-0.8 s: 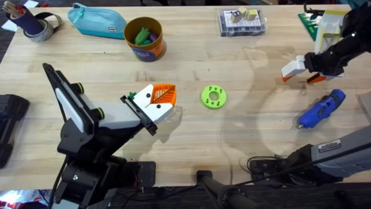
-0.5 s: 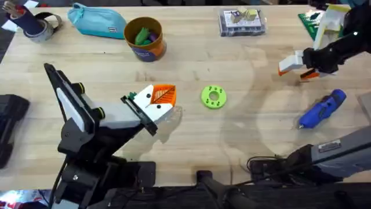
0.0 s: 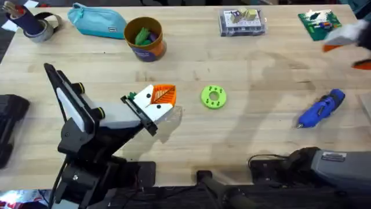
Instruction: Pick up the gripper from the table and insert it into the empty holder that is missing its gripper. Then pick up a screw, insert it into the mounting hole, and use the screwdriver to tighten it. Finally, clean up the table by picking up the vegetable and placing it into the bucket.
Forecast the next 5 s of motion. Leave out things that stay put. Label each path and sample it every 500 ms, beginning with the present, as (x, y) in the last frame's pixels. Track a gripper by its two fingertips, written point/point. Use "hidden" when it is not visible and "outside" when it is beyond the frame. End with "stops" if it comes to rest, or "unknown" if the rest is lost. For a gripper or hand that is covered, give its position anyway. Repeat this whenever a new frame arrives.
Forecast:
blue electric screwdriver: (321, 109) (321, 109) (322, 109) (321, 109) (321, 110) (322, 111) (330, 92) (308, 56) (248, 37) (190, 24) (142, 36)
robot's right gripper: (328, 49)/(356, 63) (331, 79)/(356, 99) (324, 89)/(346, 110) (320, 93)/(342, 114) (327, 98)/(337, 107) (331, 102)/(334, 104) (352, 81)/(354, 84) (337, 30)/(339, 32) outside outside (127, 18)/(129, 14)

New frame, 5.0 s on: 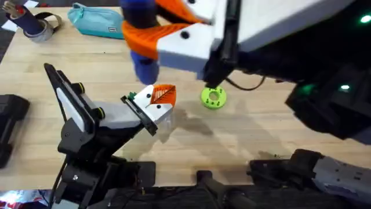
blue electric screwdriver: (142, 36) (134, 41) (136, 43) (139, 46) (139, 45) (138, 44) (137, 42) (137, 44) (137, 45) (136, 41) (194, 30)
robot's right gripper: (127, 18)/(129, 14) (120, 25)/(121, 22) (123, 22)/(125, 19) (125, 28)/(127, 25) (124, 29)/(126, 27) (123, 26)/(124, 23) (124, 25)/(125, 22) (125, 28)/(126, 26) (125, 29)/(127, 27) (120, 21)/(121, 18) (183, 6)/(184, 4)

